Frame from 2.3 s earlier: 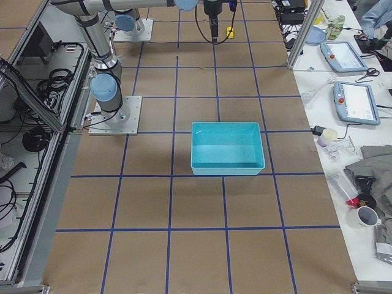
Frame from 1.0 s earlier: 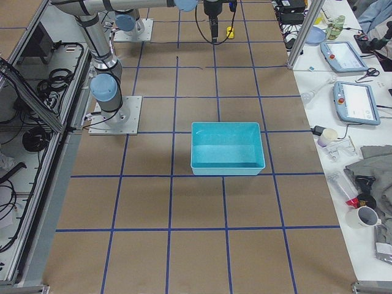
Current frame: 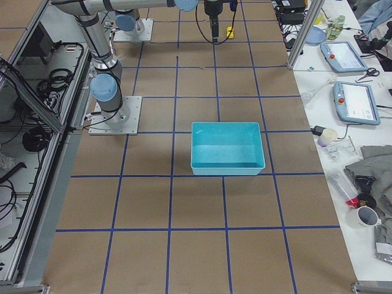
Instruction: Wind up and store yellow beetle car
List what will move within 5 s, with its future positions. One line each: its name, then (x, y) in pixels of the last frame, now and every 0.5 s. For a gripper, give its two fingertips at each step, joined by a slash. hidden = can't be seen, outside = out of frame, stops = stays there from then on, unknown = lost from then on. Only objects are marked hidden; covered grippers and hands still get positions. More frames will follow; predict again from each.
robot's left gripper: outside outside outside outside outside (219, 6)/(232, 10) (222, 18)/(234, 21) (222, 24)/(234, 27) (224, 28)/(235, 31) (226, 32)/(235, 33) (229, 32)/(235, 33)

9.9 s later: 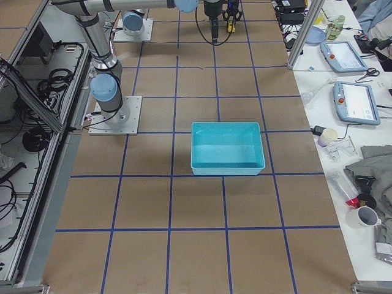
yellow beetle toy car: (231, 26) (231, 35) (231, 44) (232, 60) (233, 74) (233, 81) stops
robot's left gripper: (227, 27)/(233, 28) (228, 23)/(237, 23) (231, 7)/(243, 7) outside outside outside outside outside stops
robot's right gripper: (213, 31)/(215, 43) (212, 32)/(214, 44) (212, 32)/(214, 44) (212, 32)/(214, 44) (212, 32)/(214, 44) (212, 33)/(214, 45) (212, 36)/(217, 48) (212, 46)/(225, 55) (217, 61)/(232, 67) (224, 73)/(239, 75) (225, 80)/(239, 81)

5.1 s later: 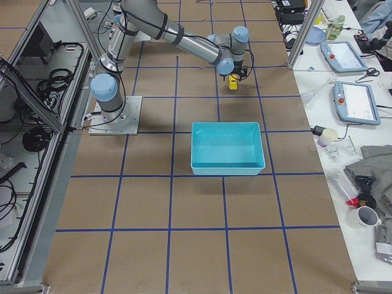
yellow beetle toy car: (233, 82) (231, 82) (233, 81) (234, 100) (234, 119) (228, 137) (223, 151) stops
robot's right gripper: (224, 81)/(239, 81) (226, 80)/(235, 80) (231, 78)/(238, 78) (234, 87)/(243, 87) (230, 117)/(239, 117) (222, 139)/(231, 138) (218, 149)/(227, 148) (216, 150)/(228, 149) (217, 139)/(236, 138) (221, 104)/(242, 106) (217, 62)/(236, 70)

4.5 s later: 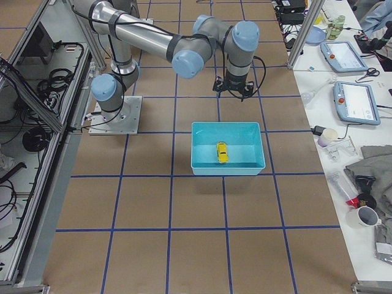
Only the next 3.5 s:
robot's right gripper: (221, 101)/(242, 104) (217, 60)/(235, 68) (214, 39)/(225, 50) (217, 38)/(220, 51) stops

